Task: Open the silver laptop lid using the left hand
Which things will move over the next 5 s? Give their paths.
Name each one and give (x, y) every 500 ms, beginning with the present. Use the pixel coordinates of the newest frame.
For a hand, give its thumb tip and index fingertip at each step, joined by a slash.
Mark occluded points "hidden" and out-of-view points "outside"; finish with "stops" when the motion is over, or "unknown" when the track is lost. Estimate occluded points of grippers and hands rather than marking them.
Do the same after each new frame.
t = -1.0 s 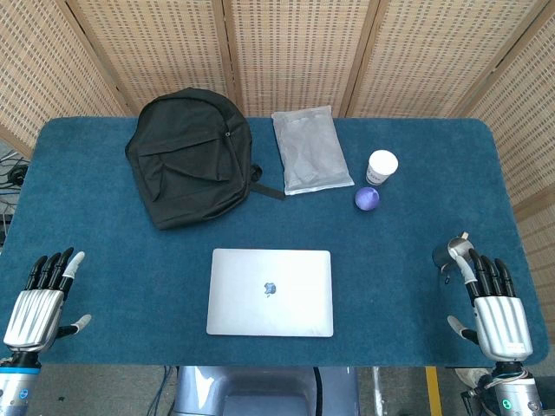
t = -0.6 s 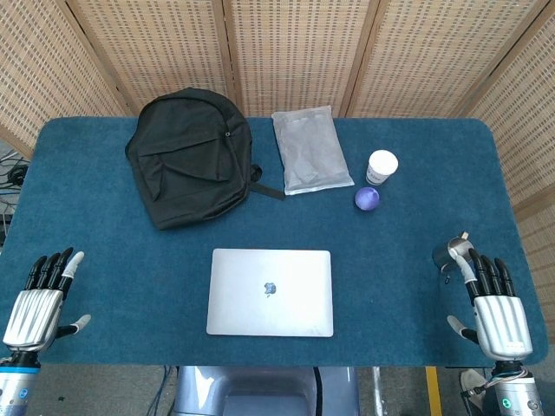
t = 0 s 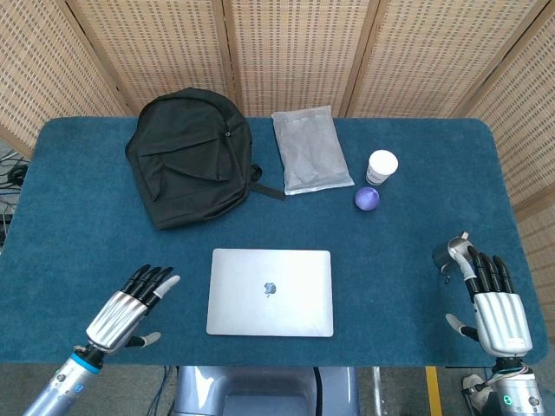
silver laptop: (271, 292) (271, 292) (271, 292) (271, 292) (271, 292) (273, 282) (272, 257) (273, 253) stops
left hand: (159, 335)/(178, 277) (222, 341)/(262, 300) (250, 344)/(295, 315) (259, 341)/(304, 312) (265, 338)/(307, 310) (268, 327)/(306, 304) (266, 295)/(292, 268) (266, 279)/(290, 242) (268, 267)/(294, 228) (266, 257)/(290, 216) (265, 251)/(288, 211)
right hand: (447, 315)/(452, 249) (445, 315)/(452, 249) (446, 315)/(453, 249) (447, 314)/(456, 249) (448, 313)/(459, 249) (450, 313)/(462, 249) (450, 313)/(460, 250) (424, 318)/(422, 266) (383, 322)/(364, 296) (351, 318)/(330, 300) (342, 318)/(324, 294)

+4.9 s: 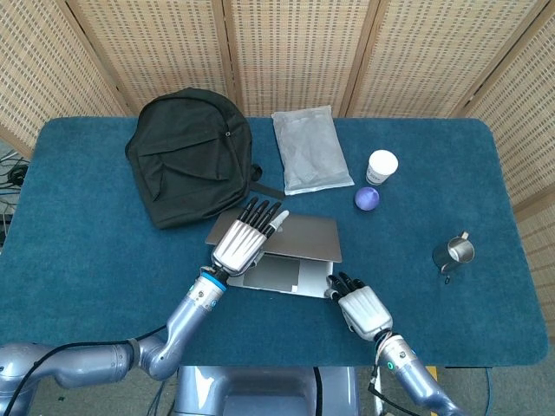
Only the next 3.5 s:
silver laptop: (274, 251) (274, 251) (276, 249) (278, 238) (278, 232) stops
left hand: (265, 252)/(287, 212) (266, 241)/(290, 201) (268, 212)/(290, 172) (262, 186)/(279, 144) (247, 170)/(260, 126) (241, 168)/(257, 123) (190, 190)/(193, 128) (113, 251)/(93, 185)
right hand: (345, 318)/(327, 294) (331, 319)/(314, 296) (324, 322)/(306, 300) (326, 322)/(308, 300) (328, 322)/(311, 299) (329, 319)/(311, 293) (369, 295)/(355, 259) (425, 294)/(429, 238)

